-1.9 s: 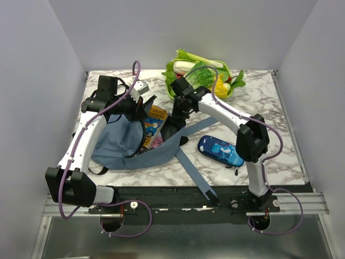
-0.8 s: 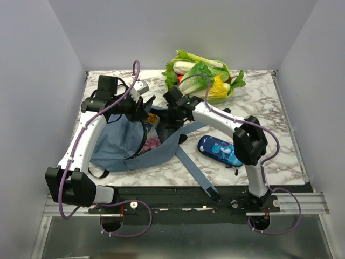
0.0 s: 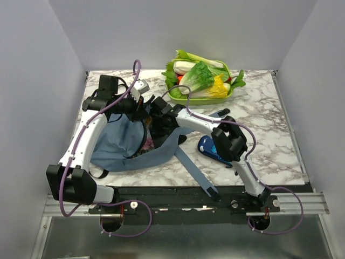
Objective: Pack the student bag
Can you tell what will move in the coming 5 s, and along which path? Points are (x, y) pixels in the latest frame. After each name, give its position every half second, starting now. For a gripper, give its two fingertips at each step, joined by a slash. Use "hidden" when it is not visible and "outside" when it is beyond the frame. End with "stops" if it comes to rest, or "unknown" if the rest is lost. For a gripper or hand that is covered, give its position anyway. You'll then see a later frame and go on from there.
blue cartoon pencil case: (222, 151) (222, 151) (222, 151) (221, 154) (212, 164) (207, 165) (202, 168) (198, 166) (190, 163) (183, 158) (183, 153)
robot's right gripper: (152, 138)/(152, 138) (161, 131)/(163, 132) (208, 131)/(214, 134) (232, 141)/(240, 148) (223, 157)/(232, 167) (217, 160)/(224, 170) (212, 164)/(218, 172) (202, 167)/(212, 173) (191, 170)/(200, 173) (177, 152)/(185, 156) (178, 152)/(182, 153)

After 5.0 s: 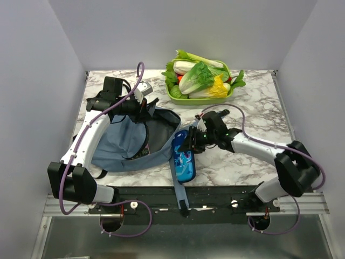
blue cartoon pencil case: (184, 156) (176, 116) (161, 122) (158, 130) (157, 135) hidden hidden hidden hidden hidden hidden
robot's left gripper: (152, 118)/(152, 118) (152, 117)/(152, 117) (152, 118)/(152, 118) (152, 118)/(152, 118) (152, 118)/(152, 118) (149, 114)/(154, 122) (115, 113)/(121, 120) (107, 120)/(113, 126) (106, 123)/(113, 129) (107, 124)/(113, 130) (124, 134)/(126, 141)
robot's right gripper: (178, 150)/(183, 152) (173, 110)/(177, 112) (159, 116)/(165, 118) (155, 130)/(168, 132) (176, 121)/(179, 122) (177, 138)/(183, 136) (143, 154)/(151, 144) (126, 162)/(133, 150) (119, 166)/(125, 155) (125, 161)/(126, 159) (138, 155)/(138, 155)

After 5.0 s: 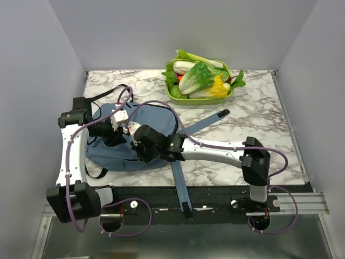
blue backpack: (132, 138) (136, 141) (138, 142) (143, 133) (143, 131) (142, 131) (142, 133) (141, 136) (139, 138) stops
robot's left gripper: (124, 134)/(127, 141) (140, 145)/(140, 153) (144, 138)/(145, 147) (147, 143)/(147, 153) (159, 141)/(160, 150) (164, 147)/(164, 147) (163, 154)/(163, 154) (156, 165)/(156, 165) (146, 166)/(146, 166) (135, 145)/(136, 154) (166, 135)/(170, 153)
robot's right gripper: (139, 155)/(139, 155) (153, 164)/(153, 164) (154, 155)/(154, 155) (160, 134)/(160, 134) (160, 133)/(160, 133) (163, 133)/(163, 133) (178, 127)/(178, 127) (182, 112)/(182, 112) (186, 105)/(186, 105) (184, 121)/(184, 121) (179, 123)/(179, 123)

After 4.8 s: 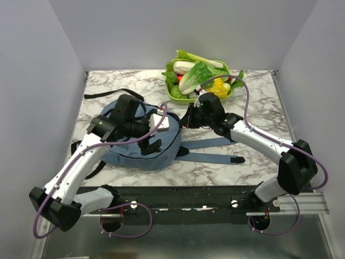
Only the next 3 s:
robot's left gripper: (158, 130)/(161, 150) (166, 127)/(175, 141) (172, 134)/(178, 144) (177, 147)/(177, 147) (172, 158)/(172, 158) (173, 142)/(173, 152) (139, 97)/(150, 111)
robot's right gripper: (179, 123)/(179, 123) (179, 123)/(179, 123) (180, 124)/(180, 124) (180, 118)/(180, 118) (176, 116)/(176, 116) (169, 90)/(169, 90) (172, 91)/(187, 92)

